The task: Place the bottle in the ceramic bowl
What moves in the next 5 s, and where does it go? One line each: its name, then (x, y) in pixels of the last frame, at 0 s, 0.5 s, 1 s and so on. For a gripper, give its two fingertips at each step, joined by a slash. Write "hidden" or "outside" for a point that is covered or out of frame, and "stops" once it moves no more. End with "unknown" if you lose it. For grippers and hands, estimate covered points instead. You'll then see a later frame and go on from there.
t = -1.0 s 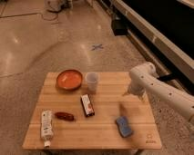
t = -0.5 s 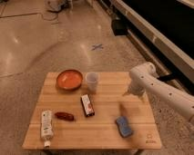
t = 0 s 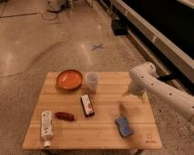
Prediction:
robot's right gripper: (140, 101)/(121, 96) (140, 101)/(121, 96) (140, 101)/(121, 96) (140, 101)/(121, 96) (131, 101)/(111, 97) (112, 104)/(92, 104) (93, 113)/(72, 116) (93, 114)/(71, 117) (86, 114)/(65, 116) (72, 112)/(51, 116) (59, 115)/(37, 122)

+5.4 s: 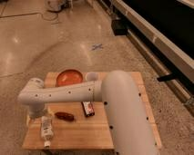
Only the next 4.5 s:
clear plastic bottle with white label: (47, 128) (47, 128) (46, 128) (42, 128) (48, 113) (55, 99) (62, 87) (65, 79) (67, 76) (70, 76)
robot's right gripper: (50, 118)/(27, 128) (49, 119)/(27, 130) (49, 120)/(33, 128) (40, 122)/(37, 124) (44, 108)/(42, 109) (51, 94)/(50, 95) (58, 83)/(57, 83) (62, 76)/(61, 76) (65, 71)/(63, 71) (72, 71)/(63, 71)

